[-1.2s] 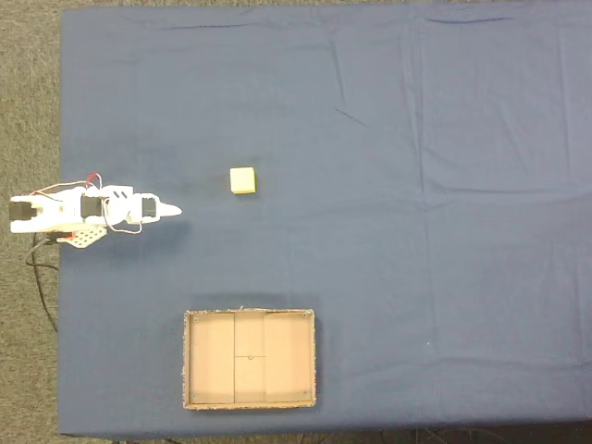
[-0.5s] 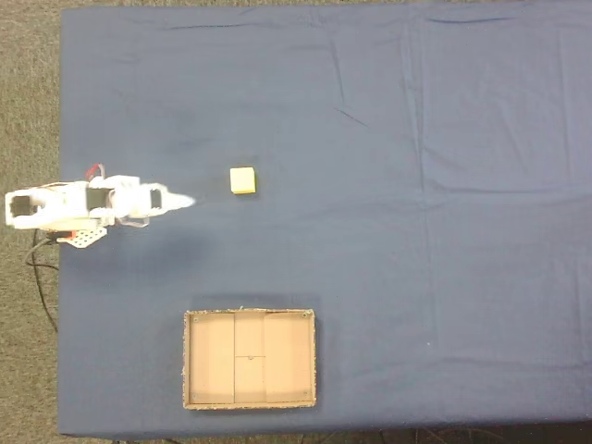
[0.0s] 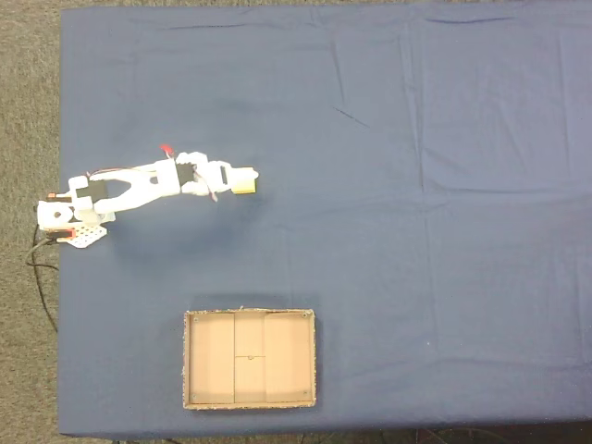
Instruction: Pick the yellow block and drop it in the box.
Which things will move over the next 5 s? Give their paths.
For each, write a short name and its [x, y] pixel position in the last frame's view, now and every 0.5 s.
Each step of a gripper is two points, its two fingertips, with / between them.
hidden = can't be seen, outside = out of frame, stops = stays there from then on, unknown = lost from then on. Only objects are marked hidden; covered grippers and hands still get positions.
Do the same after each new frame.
yellow block: [242, 180] [242, 180] [243, 175] [198, 288] [233, 349] [249, 351] stops
gripper: [226, 182]/[196, 191] [231, 185]/[205, 190] [237, 178]/[221, 183] [204, 292]/[195, 293] [236, 344]/[221, 340] [229, 320]/[220, 316] [191, 204]/[191, 204] [184, 210]/[184, 210] stops

